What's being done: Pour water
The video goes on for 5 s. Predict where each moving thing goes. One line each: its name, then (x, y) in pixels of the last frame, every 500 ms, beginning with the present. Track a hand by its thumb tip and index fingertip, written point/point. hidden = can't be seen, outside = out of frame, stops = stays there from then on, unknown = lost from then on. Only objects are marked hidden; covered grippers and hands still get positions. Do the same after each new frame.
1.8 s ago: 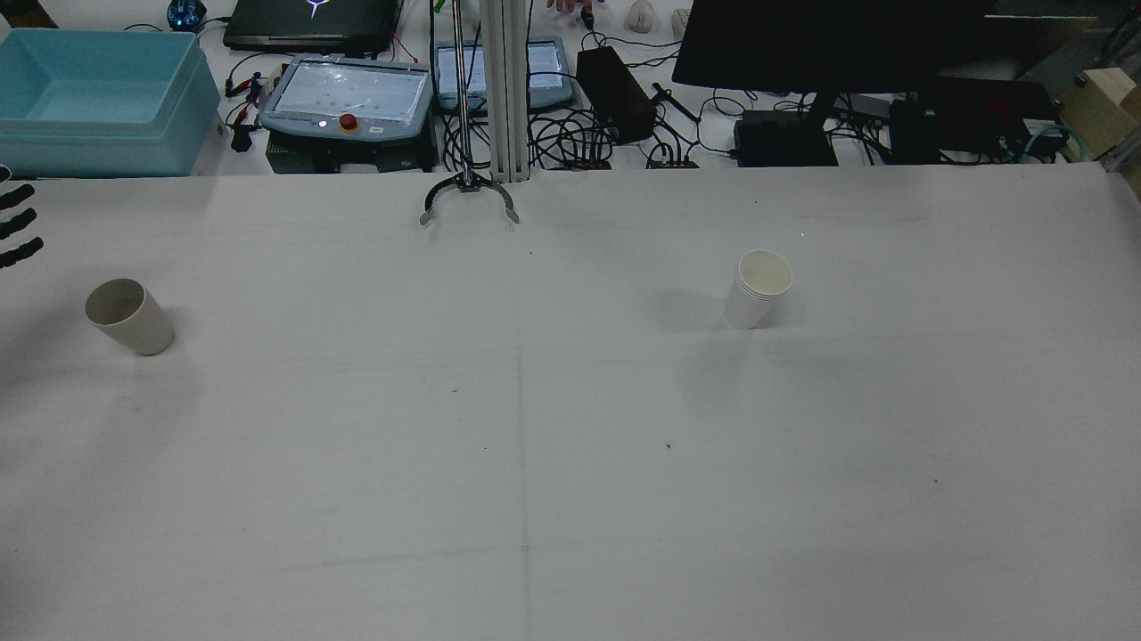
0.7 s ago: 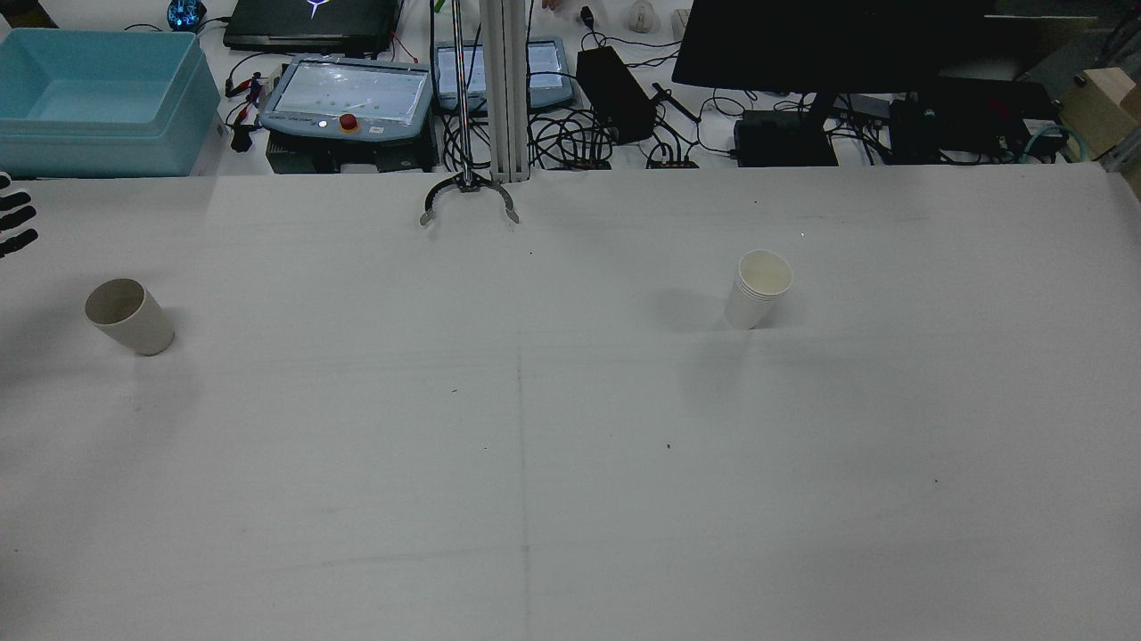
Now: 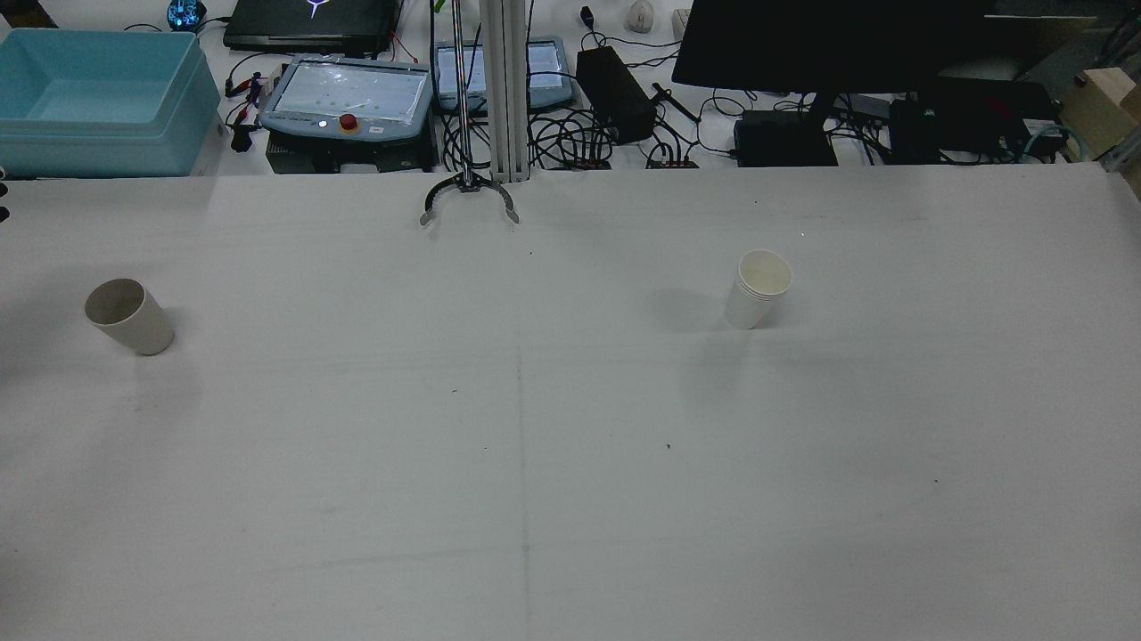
left robot hand: (2, 171)/(7, 189) (0, 176)/(5, 194) (0, 176)/(3, 192) (0, 176)/(2, 191) outside outside outside outside outside (34, 374)/(66, 237) (64, 376)/(97, 243)

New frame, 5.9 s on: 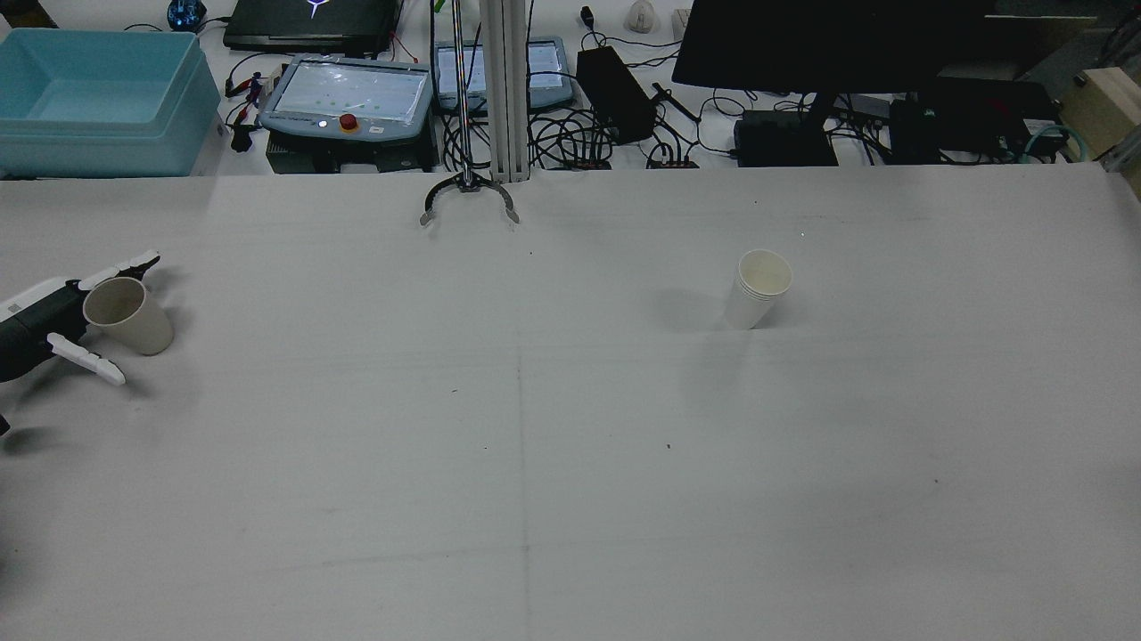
beige paper cup: (128, 315) (122, 323) (101, 317) (71, 308) (33, 291) (25, 278) (13, 281) (2, 283) hidden hidden hidden
left robot hand: (121, 381)/(157, 255) (120, 380)/(161, 299) (117, 362)/(144, 308) (108, 342)/(119, 306) (78, 327)/(88, 289) (71, 312)/(80, 275) (47, 316)/(62, 276) (0, 319)/(26, 271) (0, 314)/(0, 268) stops

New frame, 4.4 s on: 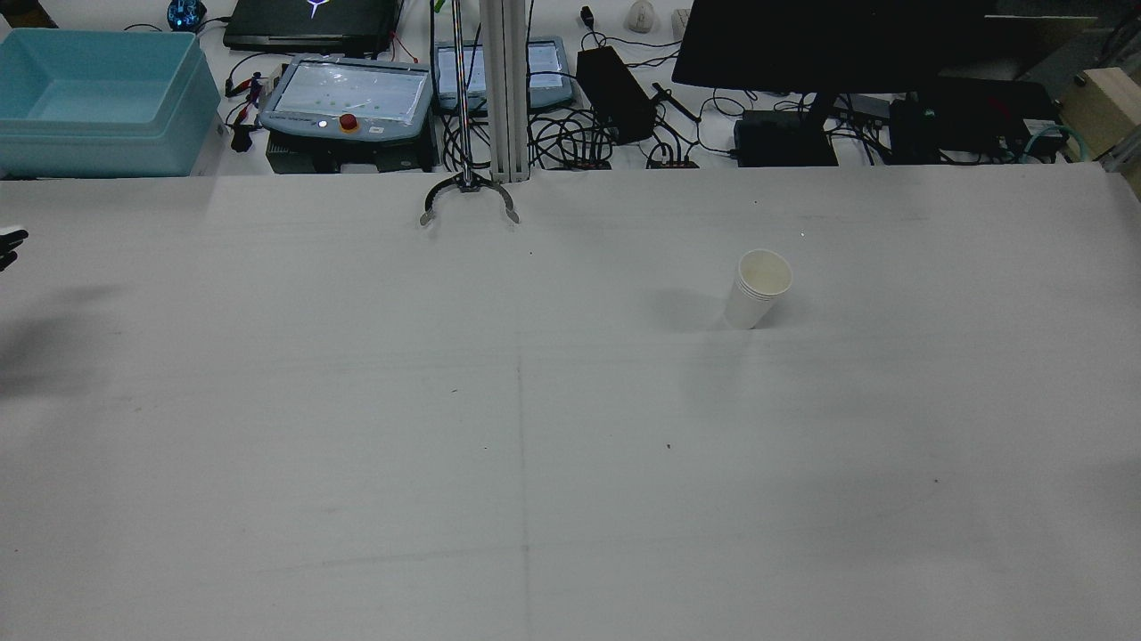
right robot hand: outside (1121, 139)/(1114, 72) (1037, 194)/(1029, 123) (931, 234)/(932, 161) (824, 274)/(836, 198) (776, 289)/(793, 215) (776, 293)/(792, 218) (777, 299)/(793, 223) (776, 305)/(791, 229) (769, 312)/(782, 236) (758, 317)/(768, 244)

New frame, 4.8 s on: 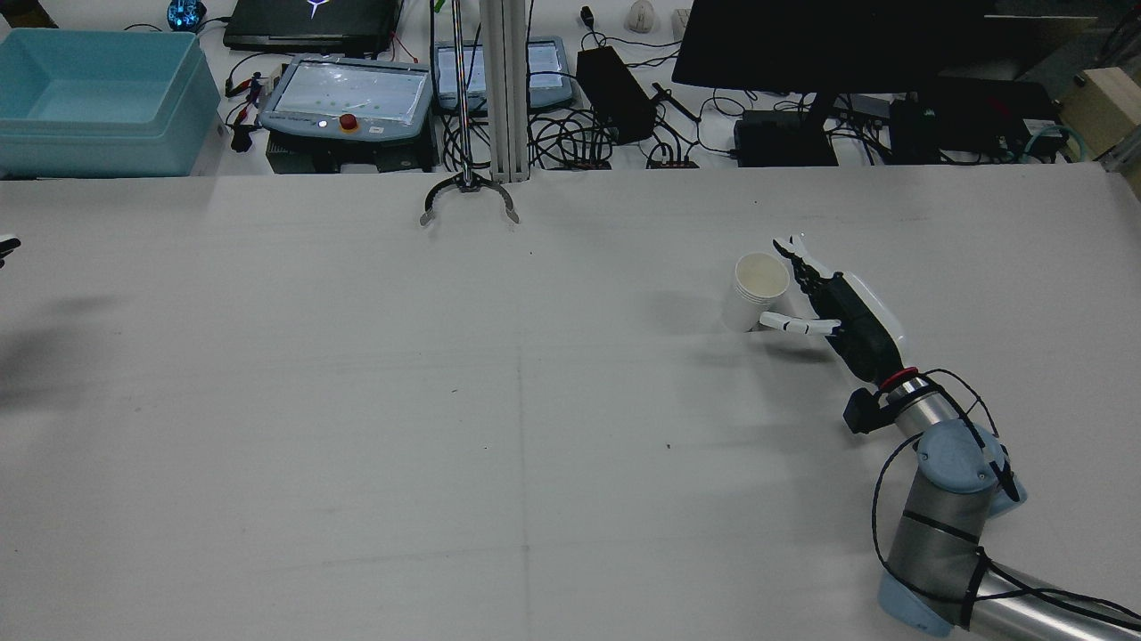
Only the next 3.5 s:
white paper cup: (754, 292) (754, 292) (754, 292) (754, 293) (755, 297) (758, 302) (762, 294) (777, 263)
right robot hand: (761, 317)/(774, 240) (754, 317)/(761, 247) (743, 310)/(752, 239) (738, 310)/(743, 243) (739, 313)/(741, 266) (739, 313)/(742, 279) (738, 303)/(743, 273) (749, 274)/(751, 244)

